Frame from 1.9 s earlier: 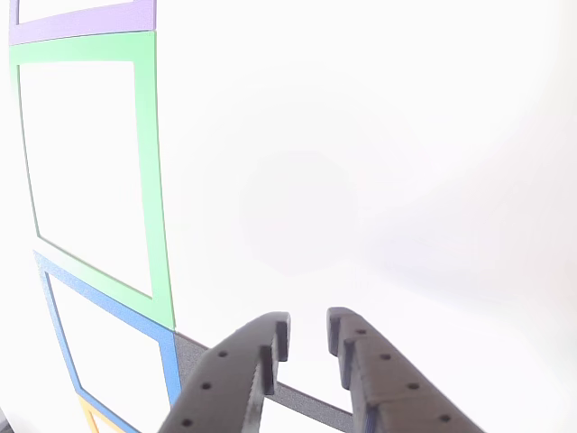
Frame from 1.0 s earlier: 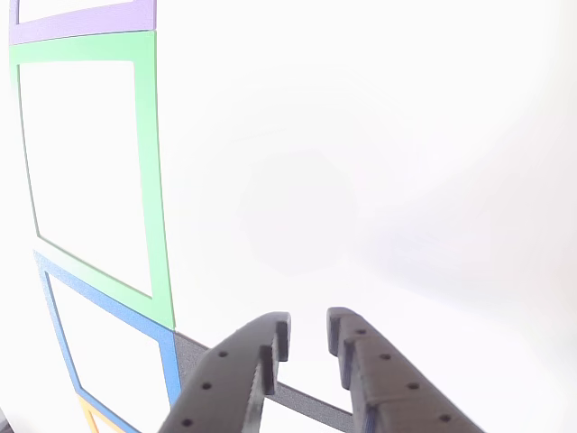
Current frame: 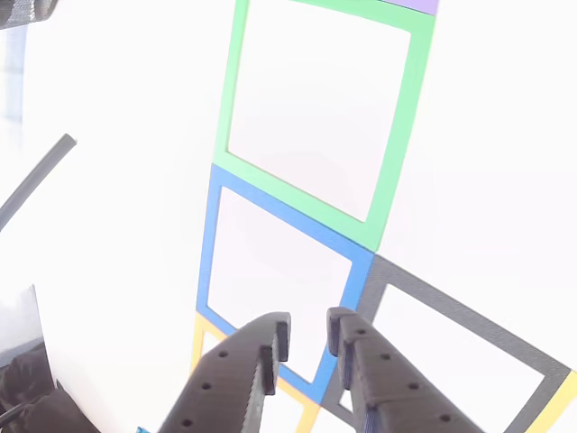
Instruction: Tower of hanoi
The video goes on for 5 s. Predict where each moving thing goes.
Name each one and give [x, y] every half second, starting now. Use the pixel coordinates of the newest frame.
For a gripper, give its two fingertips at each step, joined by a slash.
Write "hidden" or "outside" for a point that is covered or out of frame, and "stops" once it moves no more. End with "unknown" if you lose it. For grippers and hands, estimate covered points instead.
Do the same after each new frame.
red cube: hidden [560, 274] [429, 392] [370, 348] [306, 366] [261, 388] [218, 382] [238, 377] [259, 371] [276, 364] [279, 351]
green cube: hidden [556, 290] hidden [358, 373] [301, 397] [258, 422] [220, 421] [241, 418] [261, 415] [277, 411] [279, 404]
robot gripper: [285, 316]/[333, 311] [285, 316]/[333, 311] [283, 316]/[333, 311] [281, 316]/[333, 311] [51, 330]/[333, 311] [25, 337]/[333, 311] [29, 336]/[333, 311] [51, 331]/[333, 311] [72, 326]/[333, 311] [101, 321]/[333, 311] [162, 317]/[334, 311]

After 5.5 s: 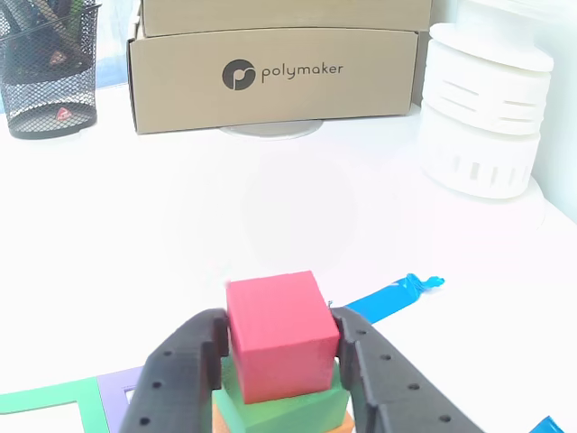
red cube: [282, 337] [285, 337] [286, 336] [286, 336] [286, 336] [286, 336] [286, 336] [286, 336] [286, 336] [281, 340] [264, 353]
green cube: [280, 398] [292, 415] [332, 420] [368, 365] [405, 284] [474, 265] [559, 251] [575, 265] hidden hidden hidden
robot gripper: [222, 312]/[334, 311] [230, 312]/[336, 311] [231, 312]/[336, 311] [231, 312]/[336, 311] [231, 312]/[336, 311] [231, 312]/[336, 311] [231, 312]/[336, 311] [231, 312]/[336, 311] [231, 312]/[336, 311] [217, 312]/[336, 311] [170, 314]/[333, 311]

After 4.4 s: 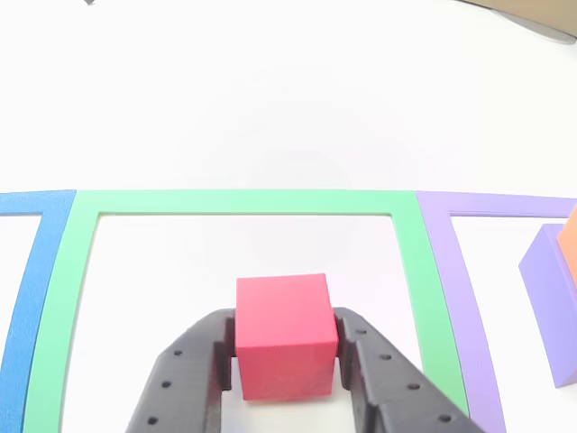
red cube: [286, 336] [264, 353] hidden hidden hidden [117, 295] [51, 381] hidden hidden hidden hidden
green cube: hidden hidden [575, 379] [477, 320] [377, 261] [277, 202] [237, 285] [195, 376] [178, 374] [182, 354] [207, 348]
robot gripper: [231, 312]/[336, 311] [160, 314]/[333, 311] [210, 312]/[333, 311] [235, 313]/[333, 311] [259, 315]/[333, 311] [284, 316]/[333, 311] [188, 316]/[333, 311] [99, 321]/[333, 311] [65, 327]/[333, 311] [51, 329]/[333, 311] [51, 329]/[333, 311]

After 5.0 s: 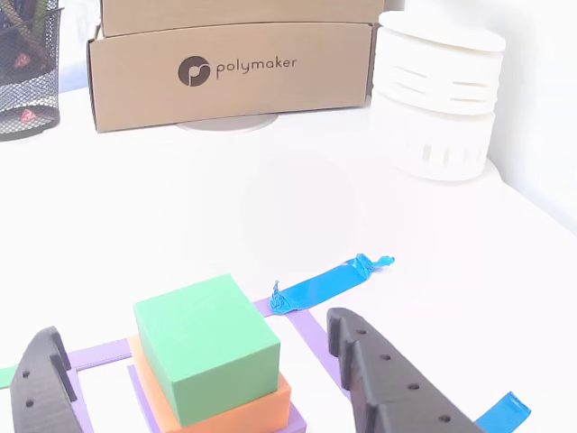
red cube: hidden hidden hidden hidden hidden hidden hidden [225, 431] hidden [367, 300] [438, 331]
green cube: [207, 348] [226, 345] [246, 343] [259, 338] [264, 329] [269, 320] stops
robot gripper: [51, 329]/[333, 311] [63, 327]/[333, 311] [75, 324]/[333, 311] [101, 321]/[335, 310] [147, 317]/[338, 311] [193, 312]/[341, 311] stops

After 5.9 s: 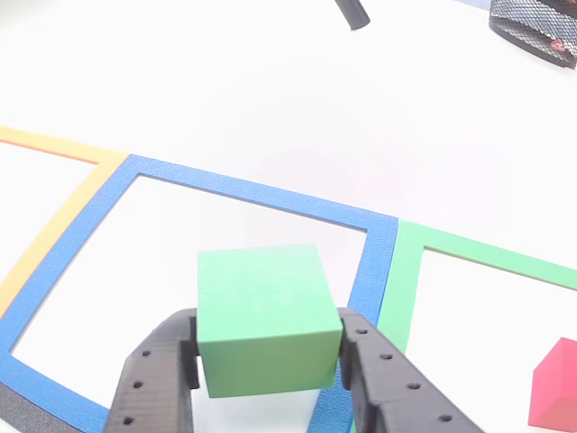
red cube: [565, 385] hidden hidden hidden hidden [294, 300] [234, 212] [206, 275] [197, 371] [185, 347] [215, 346]
green cube: [269, 320] [268, 320] [256, 313] [199, 380] [140, 415] [94, 312] [62, 251] [8, 326] hidden hidden hidden
robot gripper: [193, 312]/[341, 311] [187, 312]/[338, 311] [166, 313]/[333, 311] [227, 315]/[333, 311] [279, 316]/[333, 311] [284, 316]/[333, 311] [219, 316]/[333, 311] [101, 320]/[333, 311] [86, 323]/[333, 311] stops

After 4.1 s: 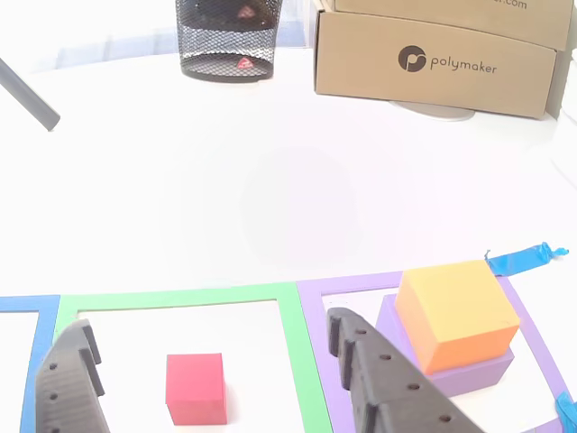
red cube: [196, 389] [182, 336] [223, 348] [234, 352] [243, 354] [261, 347] [281, 345] stops
green cube: hidden hidden hidden hidden hidden hidden hidden hidden [135, 431] [205, 315] [248, 255]
robot gripper: [85, 323]/[333, 311] [85, 323]/[333, 311] [90, 322]/[333, 311] [101, 320]/[333, 311] [135, 316]/[333, 311] [192, 313]/[333, 311] [227, 312]/[334, 311] [233, 312]/[334, 311] stops

